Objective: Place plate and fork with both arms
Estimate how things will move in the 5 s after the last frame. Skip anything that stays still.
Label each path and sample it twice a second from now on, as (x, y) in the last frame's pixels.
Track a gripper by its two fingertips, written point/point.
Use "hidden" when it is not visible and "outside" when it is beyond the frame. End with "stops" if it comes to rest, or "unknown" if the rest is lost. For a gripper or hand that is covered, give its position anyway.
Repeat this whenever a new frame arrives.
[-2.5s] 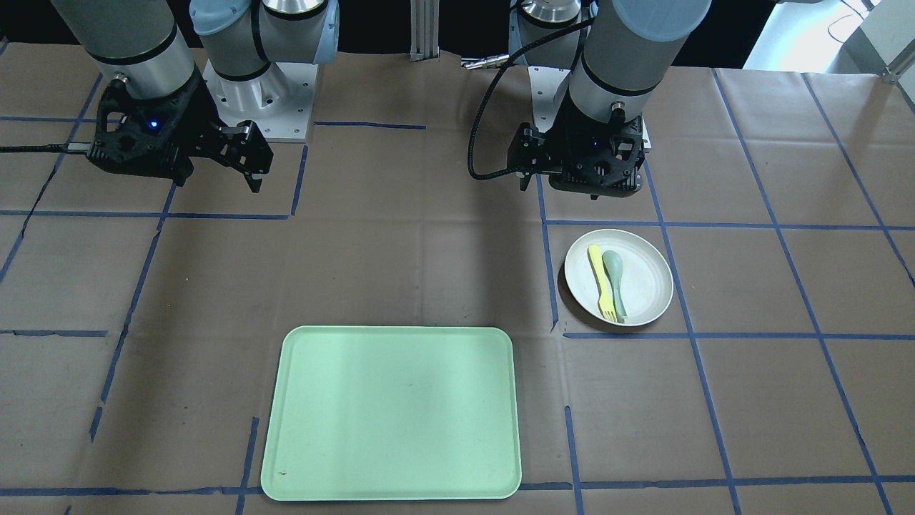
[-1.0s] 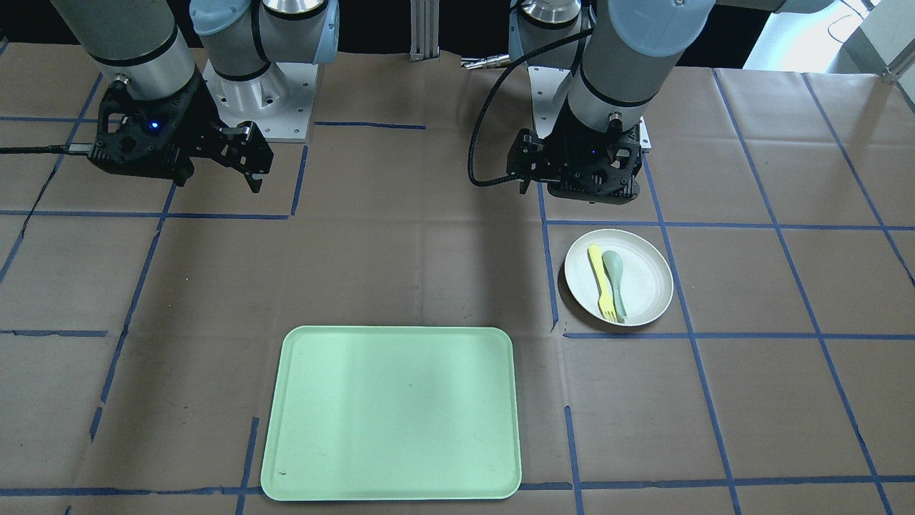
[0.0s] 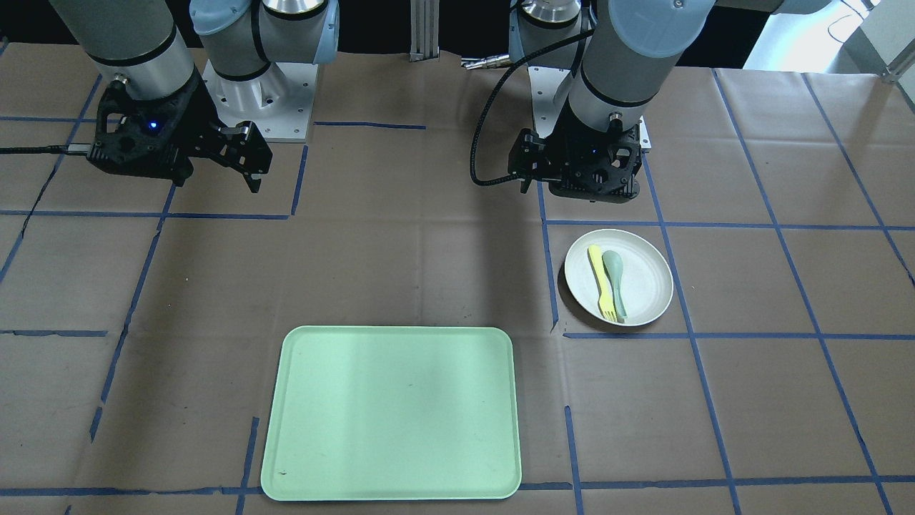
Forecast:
white round plate: (619, 278) (619, 278) (619, 278) (619, 278) (619, 278) (619, 278) (619, 278) (618, 278) (614, 280) (609, 283) (590, 287)
yellow plastic fork: (602, 283) (602, 283) (602, 283) (602, 283) (602, 283) (602, 283) (602, 283) (601, 283) (595, 283) (588, 283) (569, 286)
grey-green plastic spoon: (616, 282) (616, 282) (616, 282) (616, 282) (616, 282) (616, 282) (616, 282) (615, 282) (609, 284) (604, 286) (586, 291)
robot's left gripper: (588, 197)/(526, 188) (596, 201)/(534, 190) (657, 216)/(603, 211) (694, 232)/(649, 232) (702, 251)/(662, 249) (688, 261)/(653, 258) (675, 264)/(652, 261) (668, 268)/(653, 266) (663, 270)/(656, 269) (656, 276)/(655, 276) (617, 289)/(616, 289)

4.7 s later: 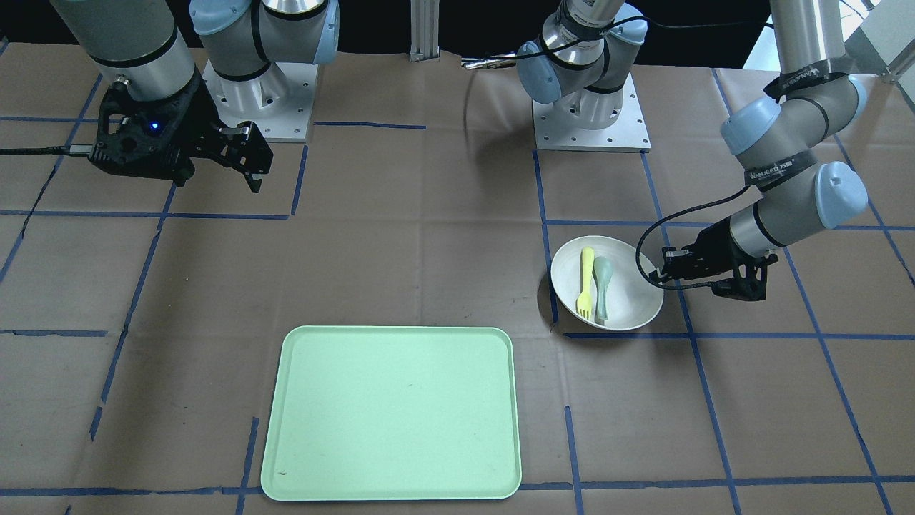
white round plate: (608, 283) (582, 288) (462, 334) (411, 374) (407, 389) (407, 394) stops
yellow plastic fork: (586, 283) (561, 287) (445, 334) (395, 371) (392, 386) (392, 391) stops
grey-green plastic spoon: (602, 286) (578, 293) (461, 340) (411, 380) (409, 393) (410, 397) stops
robot's left gripper: (650, 280)/(648, 280) (596, 294)/(595, 294) (518, 337)/(517, 337) (472, 378)/(470, 377) (467, 395)/(466, 395) (469, 399)/(466, 398) (492, 400)/(456, 389) (541, 356)/(485, 340) (593, 245)/(530, 232) (635, 167)/(573, 161) (640, 169)/(578, 163)
robot's right gripper: (256, 187)/(187, 182) (256, 188)/(187, 182) (256, 188)/(187, 182) (256, 188)/(188, 182) (256, 188)/(188, 182) (256, 188)/(188, 182) (256, 188)/(188, 182) (256, 188)/(188, 182) (255, 194)/(187, 187) (277, 238)/(210, 227) (353, 318)/(287, 304)

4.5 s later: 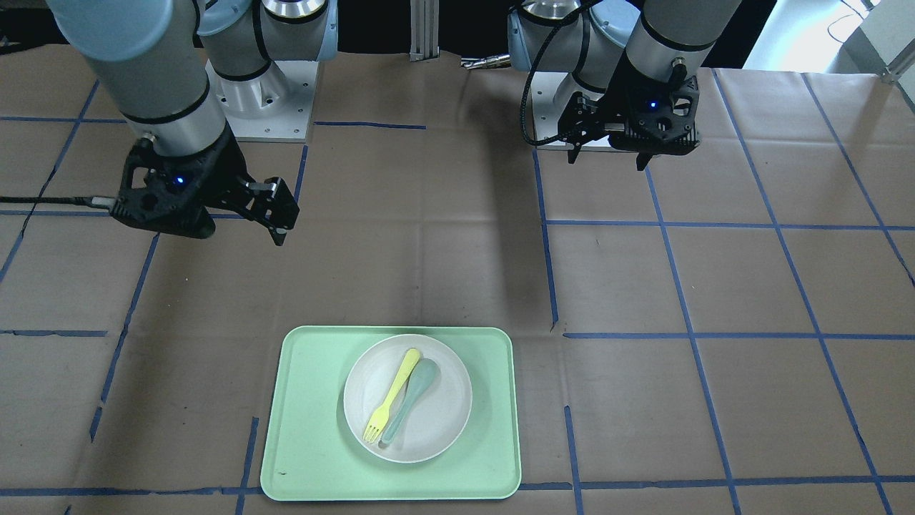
yellow plastic fork: (392, 395) (392, 395) (392, 395) (392, 395) (392, 395) (393, 395) (393, 395) (393, 395) (390, 394) (379, 393) (368, 392)
robot's left gripper: (636, 167)/(573, 160) (640, 169)/(578, 163) (641, 173)/(579, 168) (637, 175)/(576, 170) (639, 175)/(578, 170) (642, 180)/(580, 176) (641, 184)/(580, 180) stops
robot's right gripper: (280, 240)/(213, 229) (356, 321)/(290, 307) (390, 384)/(328, 368) (404, 398)/(359, 388) (406, 399)/(376, 392) (406, 397)/(376, 390) (403, 392)/(374, 385) (403, 395)/(375, 388) (396, 395)/(383, 392) (395, 396)/(386, 394) (380, 385)/(370, 383)

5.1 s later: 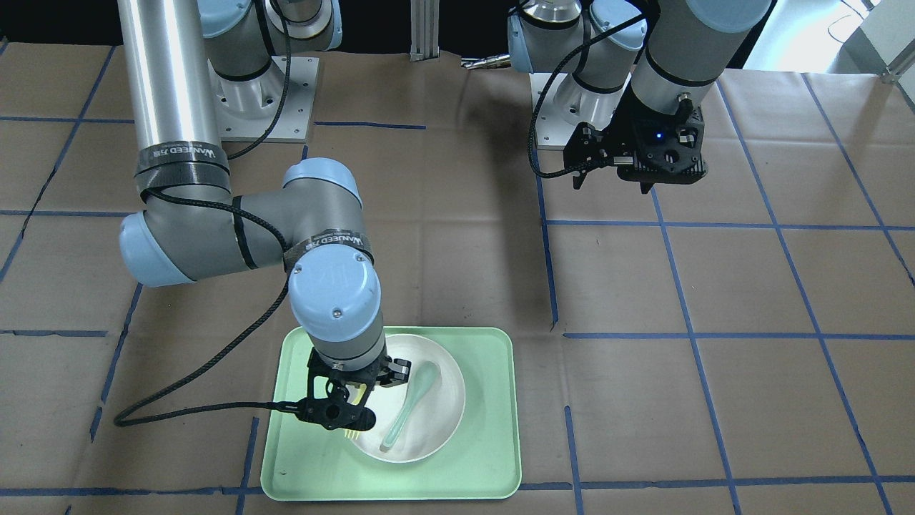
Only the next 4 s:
yellow plastic fork: (366, 392) (322, 393) (282, 395) (292, 402) (301, 409) stops
robot's right gripper: (374, 384)/(364, 382) (301, 388)/(291, 387) (298, 400)/(288, 399) (316, 408)/(306, 407) (321, 404)/(276, 400) (292, 327)/(224, 323) (249, 222)/(178, 217) (256, 174)/(187, 168) (254, 181)/(186, 174)

